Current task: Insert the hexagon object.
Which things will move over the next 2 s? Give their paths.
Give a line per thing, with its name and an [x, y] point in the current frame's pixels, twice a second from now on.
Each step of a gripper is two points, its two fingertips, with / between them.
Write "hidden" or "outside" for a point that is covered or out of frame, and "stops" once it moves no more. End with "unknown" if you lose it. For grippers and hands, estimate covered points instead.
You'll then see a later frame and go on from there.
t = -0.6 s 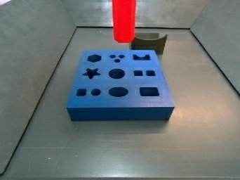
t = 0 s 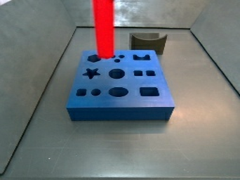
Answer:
red hexagonal peg: [104, 23] [90, 26] [80, 29] [85, 32] [90, 35]
robot gripper: outside outside [72, 16]/[86, 18] [78, 19]/[91, 22] [83, 22]/[96, 25]

